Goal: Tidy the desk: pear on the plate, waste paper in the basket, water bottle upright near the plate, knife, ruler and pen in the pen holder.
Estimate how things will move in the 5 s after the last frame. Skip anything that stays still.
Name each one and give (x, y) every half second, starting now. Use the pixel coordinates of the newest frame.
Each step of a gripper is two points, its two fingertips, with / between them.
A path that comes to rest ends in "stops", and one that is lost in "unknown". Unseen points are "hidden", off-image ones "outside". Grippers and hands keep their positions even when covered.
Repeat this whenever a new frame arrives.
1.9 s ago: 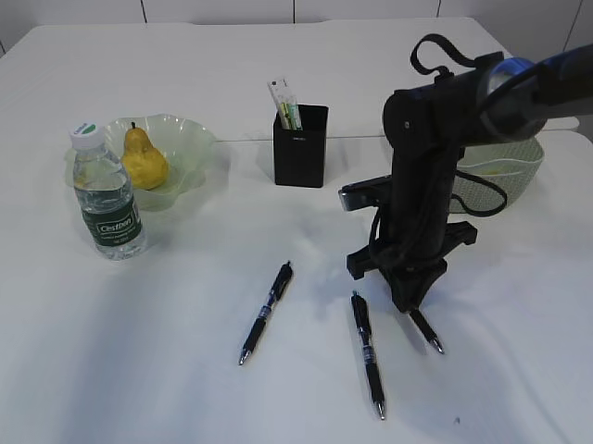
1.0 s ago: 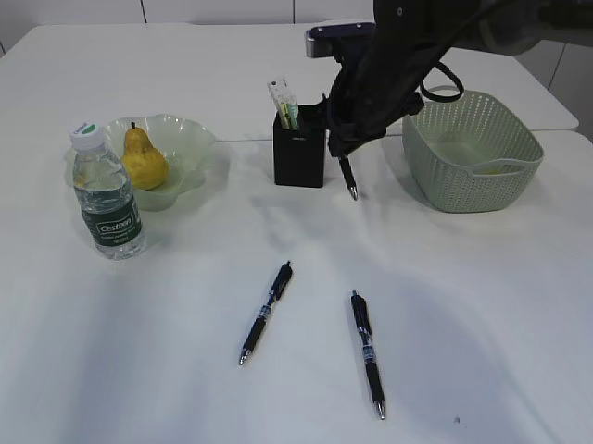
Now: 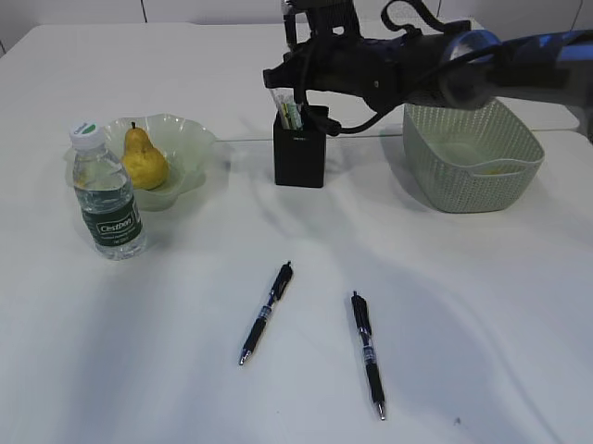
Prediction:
black retractable pen: (296, 67) (301, 78) (306, 90) (306, 103) (305, 116) (304, 129) stops
robot's right gripper: (292, 61)/(298, 60) (300, 78)/(306, 76) (304, 82)/(310, 81) (306, 97)/(313, 95) (302, 114)/(326, 108) (306, 93)/(334, 88) (335, 95)/(367, 91) (371, 114)/(407, 110) (370, 132)/(410, 130) (409, 285)/(453, 285) (367, 324)/(406, 325)

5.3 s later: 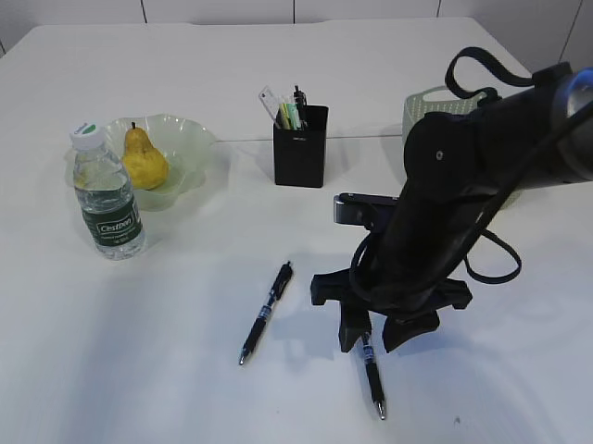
black retractable pen: (368, 354) (368, 354) (368, 354) (368, 354) (368, 354) (371, 355) (372, 355) (372, 355) (385, 350) (352, 250) (320, 146)
robot's right gripper: (345, 344)/(385, 344) (343, 345)/(381, 344) (344, 341)/(382, 338) (349, 344)/(387, 341) (358, 346)/(395, 340) (364, 348)/(401, 342) (355, 346)/(392, 341) (356, 350)/(393, 345) (379, 344)/(387, 342) (348, 253)/(356, 252) (317, 133)/(325, 131)

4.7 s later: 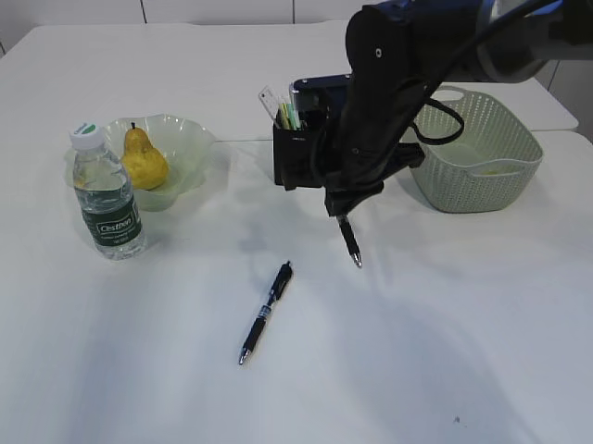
black retractable pen: (338, 206) (307, 101) (304, 72) (301, 64) (298, 57) (302, 83) (302, 83) (302, 85) (304, 103) (297, 136) (297, 136)
robot's right gripper: (332, 203)/(340, 202) (304, 96)/(311, 95) (310, 78)/(316, 76) (297, 52)/(303, 51) (299, 53)/(305, 51) (301, 80)/(306, 78) (300, 80)/(306, 78) (301, 84)/(306, 82) (302, 90)/(313, 87) (303, 97)/(323, 91) (327, 46)/(348, 36)

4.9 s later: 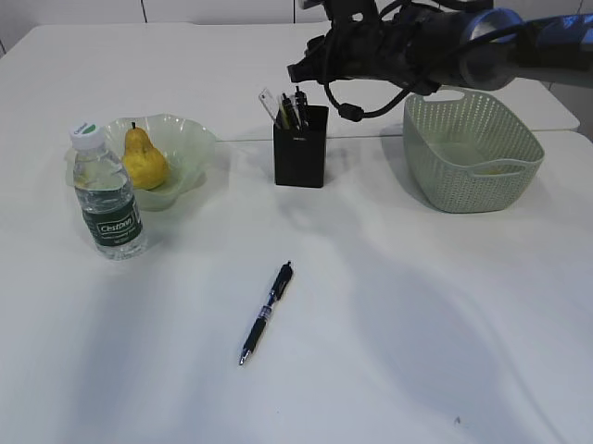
robot's right gripper: (314, 55)/(334, 46) (370, 41)/(392, 28) (390, 116)/(412, 100) (343, 153)/(370, 149) (285, 165)/(315, 169) (277, 178)/(308, 186) (259, 246)/(287, 253) (267, 258)/(294, 264) (265, 282)/(293, 288) (263, 301)/(291, 307) (261, 304)/(288, 310)

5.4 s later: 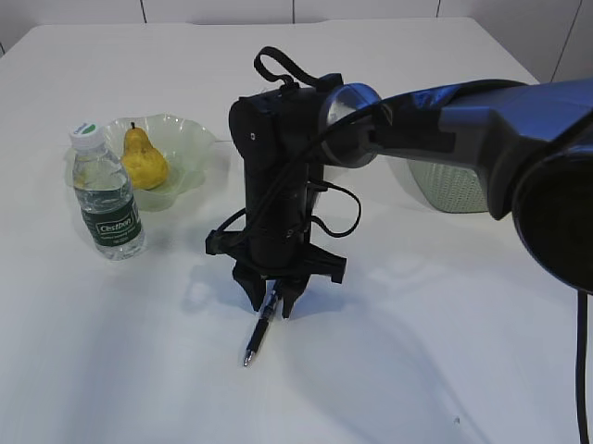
black retractable pen: (267, 314) (267, 314) (270, 312) (274, 310) (274, 310) (283, 249) (293, 174) (291, 112) (299, 67) (299, 19) (299, 19)
robot's right gripper: (260, 304)/(287, 310) (258, 309)/(286, 315) (264, 309)/(281, 313) (273, 308)/(282, 309) (270, 311)/(279, 310) (280, 246)/(289, 244) (286, 175)/(295, 172) (291, 99)/(300, 95) (312, 61)/(320, 58) (298, 13)/(305, 11) (300, 19)/(307, 16)

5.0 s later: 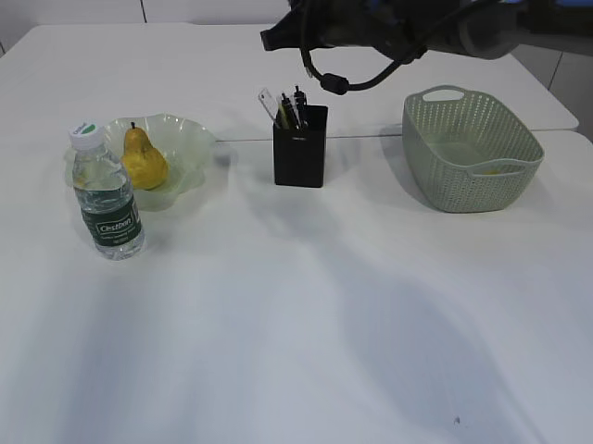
black retractable pen: (299, 19) (292, 18) (300, 62) (306, 81) (312, 85) (308, 85) (305, 112) (304, 128) stops
robot's right gripper: (300, 19)/(307, 16) (291, 24)/(298, 21) (300, 60)/(306, 57) (305, 82)/(312, 80) (312, 88)/(318, 86) (307, 90)/(314, 88) (305, 95)/(319, 92) (297, 112)/(319, 106) (319, 71)/(342, 61) (362, 77)/(378, 56) (410, 28)/(437, 9)

